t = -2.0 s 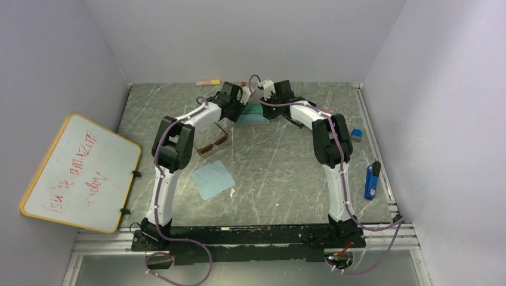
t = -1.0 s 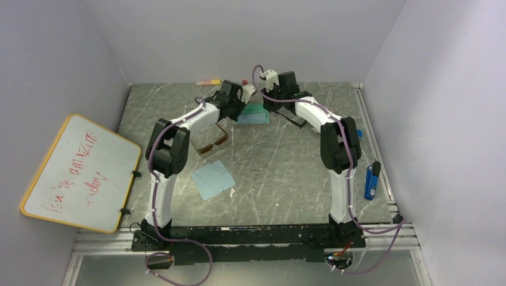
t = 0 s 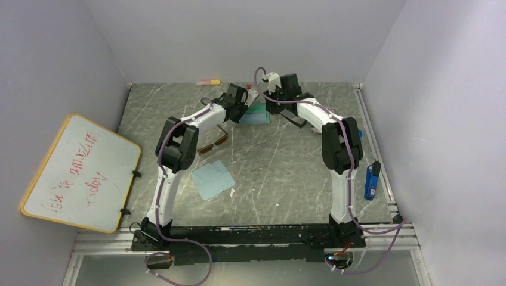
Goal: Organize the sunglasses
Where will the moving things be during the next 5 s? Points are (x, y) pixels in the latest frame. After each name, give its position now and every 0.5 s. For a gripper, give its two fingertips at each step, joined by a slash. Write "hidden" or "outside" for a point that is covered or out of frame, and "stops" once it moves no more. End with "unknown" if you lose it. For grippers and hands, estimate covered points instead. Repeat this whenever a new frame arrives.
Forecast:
black sunglasses: (296, 116) (296, 116) (296, 116) (297, 118) (297, 119) (298, 119) (301, 115) (299, 110) (296, 103) (293, 102) (282, 125)
robot's left gripper: (237, 116)/(238, 117) (236, 111)/(239, 114) (222, 102)/(238, 116) (213, 116)/(229, 130) (214, 116)/(230, 130) (215, 116)/(230, 130) (215, 117)/(230, 131) (215, 119)/(230, 133) (215, 117)/(231, 131) (226, 88)/(242, 105) (240, 103)/(247, 125)
robot's right gripper: (267, 109)/(269, 108) (284, 94)/(289, 91) (302, 109)/(307, 95) (305, 123)/(306, 110) (312, 114)/(311, 99) (312, 126)/(310, 112) (307, 129)/(306, 119) (301, 125)/(301, 124) (296, 108)/(296, 107) (286, 122)/(286, 121) (276, 142)/(276, 141)

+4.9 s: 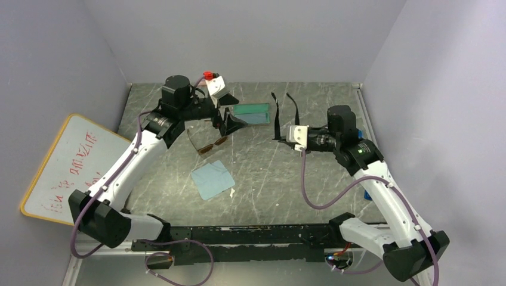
black sunglasses: (285, 122) (271, 139) (262, 152) (263, 151) (265, 145) (264, 137) (262, 137) (259, 149) (262, 150) (268, 147) (274, 143)
robot's left gripper: (239, 102)/(247, 123) (246, 106)/(254, 125) (253, 113)/(264, 131) (261, 126)/(269, 144) (265, 132)/(268, 152) (232, 101)/(247, 114) (234, 115)/(249, 125) (245, 121)/(255, 134) (256, 121)/(263, 140) (246, 115)/(258, 133) (215, 100)/(233, 112)
robot's right gripper: (279, 139)/(279, 138) (263, 156)/(263, 155) (257, 157)/(257, 157) (259, 152)/(259, 152) (260, 146)/(260, 146) (261, 145)/(261, 144) (265, 146)/(265, 145) (260, 153)/(260, 152) (253, 144)/(252, 144) (251, 138)/(251, 138) (259, 125)/(259, 125)

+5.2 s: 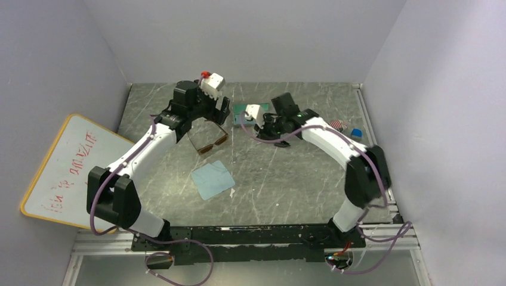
black sunglasses: (276, 141) (274, 153) (275, 154) (274, 150) (266, 151) (260, 157) (259, 165) (259, 165) (259, 164) (257, 157) (256, 149)
robot's left gripper: (211, 100)/(229, 111) (197, 105)/(216, 116) (199, 105)/(218, 117) (200, 107)/(218, 118) (208, 111)/(225, 123) (219, 119)/(233, 129) (220, 119)/(233, 129) (220, 122)/(233, 132) (214, 115)/(228, 129) (210, 120)/(221, 140) (236, 136)/(235, 159)
robot's right gripper: (261, 138)/(261, 138) (260, 153)/(260, 153) (260, 162)/(261, 156) (259, 157)/(260, 147) (257, 162)/(257, 147) (254, 159)/(255, 142) (267, 173)/(265, 156) (261, 169)/(261, 159) (260, 165)/(259, 162) (260, 147)/(261, 144) (259, 149)/(259, 147)

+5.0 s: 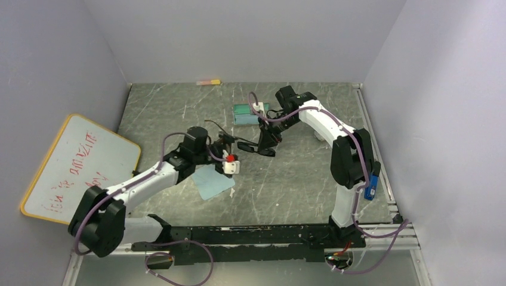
black sunglasses: (256, 149) (253, 157) (252, 159) (253, 159) (252, 154) (250, 146) stops
robot's left gripper: (238, 138)/(237, 161) (245, 141)/(244, 163) (246, 149)/(245, 162) (247, 153)/(247, 161) (248, 153)/(249, 159) (251, 145)/(252, 152) (243, 138)/(246, 145) (233, 125)/(241, 137) (239, 130)/(247, 140) (240, 137)/(248, 148) (249, 148)/(255, 159)
robot's right gripper: (258, 149)/(258, 147) (253, 157)/(252, 155) (250, 160)/(250, 158) (251, 159)/(251, 157) (257, 154)/(256, 145) (277, 144)/(281, 123) (274, 152)/(277, 130) (257, 137)/(265, 120) (268, 132)/(281, 116) (271, 130)/(284, 113) (271, 129)/(285, 112)

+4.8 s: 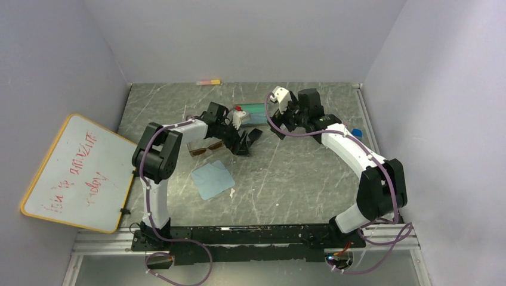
robot's left gripper: (243, 145)/(250, 155) (256, 153)/(261, 164) (249, 145)/(255, 158) (235, 133)/(242, 146) (203, 132)/(212, 144) stops
robot's right gripper: (271, 129)/(285, 112) (272, 128)/(286, 111) (272, 134)/(284, 118) (273, 143)/(276, 122) (267, 139)/(259, 121) (265, 143)/(251, 128) (260, 144)/(248, 132) (259, 143)/(250, 134) (259, 145)/(251, 137) (258, 147)/(251, 140) (253, 138)/(248, 130)

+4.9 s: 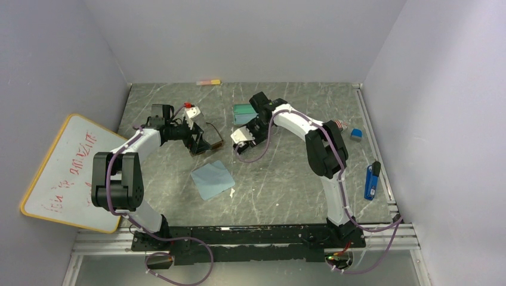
black sunglasses: (246, 141) (251, 116) stops
robot's right gripper: (255, 142)/(249, 134) (249, 117)/(247, 107) (251, 119)/(250, 110) (257, 116)/(257, 107) (257, 117)/(257, 108) (257, 119)/(257, 110) (257, 121)/(257, 112) stops

